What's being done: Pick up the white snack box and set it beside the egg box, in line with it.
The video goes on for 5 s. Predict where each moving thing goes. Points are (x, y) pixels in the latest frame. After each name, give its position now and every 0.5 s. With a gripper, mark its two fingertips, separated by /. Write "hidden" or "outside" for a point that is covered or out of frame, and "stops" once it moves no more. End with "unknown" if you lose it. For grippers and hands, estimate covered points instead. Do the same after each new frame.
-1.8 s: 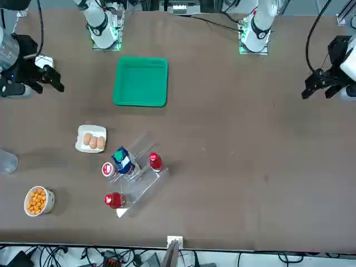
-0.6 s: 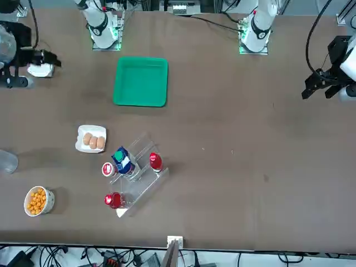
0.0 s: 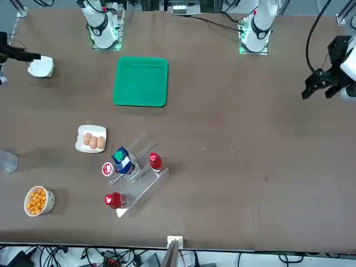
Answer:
white snack box: (41, 67) (41, 67) (41, 67) (41, 67) (41, 67) (42, 67) (44, 66) (41, 66) (18, 75) (24, 102) (39, 127)
left gripper: (41, 57)/(38, 55) (50, 62)/(40, 56) (59, 68)/(42, 58) (60, 69)/(43, 59) (59, 69)/(44, 60) (58, 70)/(45, 61) (57, 71)/(45, 62) (54, 70)/(43, 63) (31, 76)/(22, 70) (38, 100)/(29, 95) (54, 125)/(46, 121)

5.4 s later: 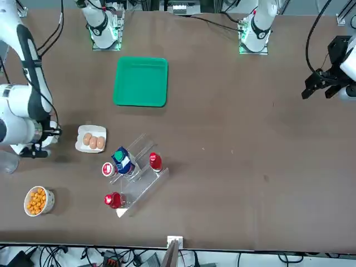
white snack box: (47, 134) (51, 134) (54, 135) (55, 137) stops
left gripper: (61, 132)/(52, 130) (66, 133)/(56, 132) (69, 135)/(58, 133) (70, 137)/(60, 135) (70, 138)/(58, 134) (61, 130)/(51, 125) (52, 122)/(44, 116) (43, 113)/(37, 107) (42, 93)/(22, 95) (50, 85)/(27, 88) (51, 83)/(28, 87)

